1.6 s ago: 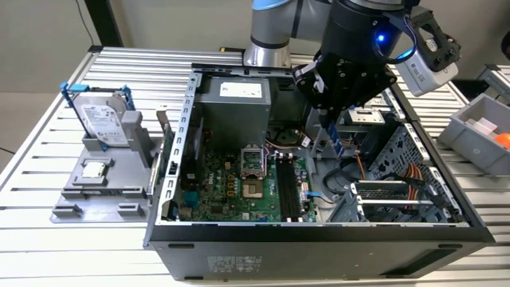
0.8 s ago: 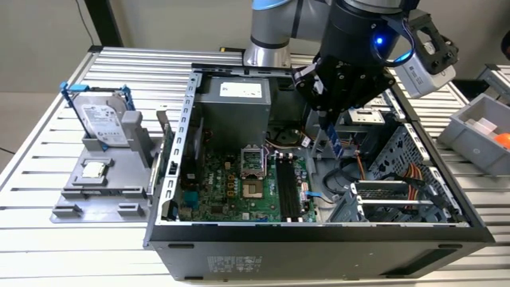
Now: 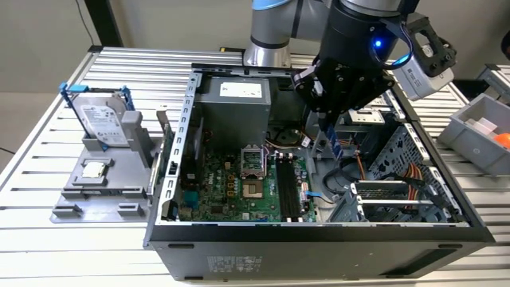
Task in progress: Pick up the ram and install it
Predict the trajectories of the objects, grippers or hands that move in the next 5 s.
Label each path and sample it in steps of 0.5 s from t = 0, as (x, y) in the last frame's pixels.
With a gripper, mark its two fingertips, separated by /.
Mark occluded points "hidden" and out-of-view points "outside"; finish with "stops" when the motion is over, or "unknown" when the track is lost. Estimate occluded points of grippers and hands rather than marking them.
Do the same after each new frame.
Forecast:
blue RAM stick: (333, 140) (332, 142) (330, 145) (328, 148) (325, 151) (324, 153) (323, 154) (322, 155) (320, 157) (318, 159) (316, 161)
gripper: (325, 126)/(325, 126) (325, 128)/(325, 128) (323, 132)/(323, 132) (322, 136)/(322, 136) (321, 139)/(321, 139) (320, 141)/(320, 141) (320, 143)/(320, 143) (319, 144)/(319, 144) (317, 147)/(317, 147) (315, 147)/(315, 147) (314, 149)/(314, 149)

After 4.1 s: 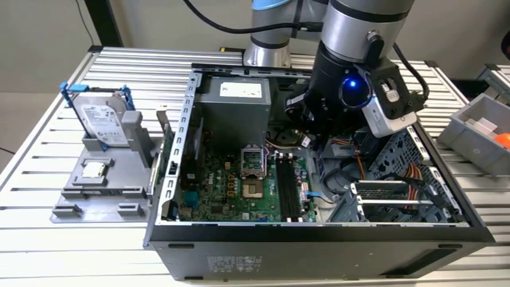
blue RAM stick: (320, 158) (318, 159) (316, 161) (314, 163) (312, 165) (311, 167) (310, 169) (310, 171) stops
gripper: (317, 147)/(317, 147) (315, 147)/(315, 147) (313, 149)/(313, 149) (312, 152)/(312, 152) (311, 155)/(311, 155) (310, 158)/(310, 158) (309, 159)/(309, 159) (309, 161)/(309, 161) (308, 163)/(308, 163) stops

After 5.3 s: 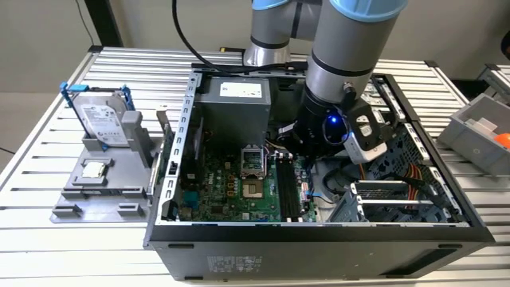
blue RAM stick: (308, 175) (307, 176) (306, 177) (306, 179) (305, 180) (305, 182) (304, 183) stops
gripper: (307, 165)/(307, 165) (307, 166)/(307, 166) (306, 168)/(306, 168) (305, 171)/(305, 171) (305, 173)/(305, 173) (304, 175)/(304, 175) (304, 177)/(304, 177) (304, 178)/(304, 178) (304, 178)/(304, 178) (303, 179)/(303, 179) (301, 181)/(301, 181)

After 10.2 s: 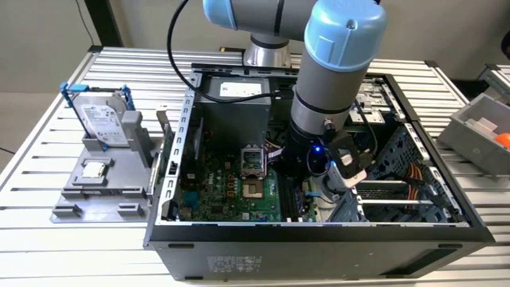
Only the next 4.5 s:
gripper: (296, 184)/(296, 184) (296, 184)/(296, 184) (295, 186)/(295, 186) (312, 183)/(279, 183) (318, 182)/(274, 182) (320, 177)/(275, 178) (321, 175)/(276, 175) (298, 179)/(298, 179) stops

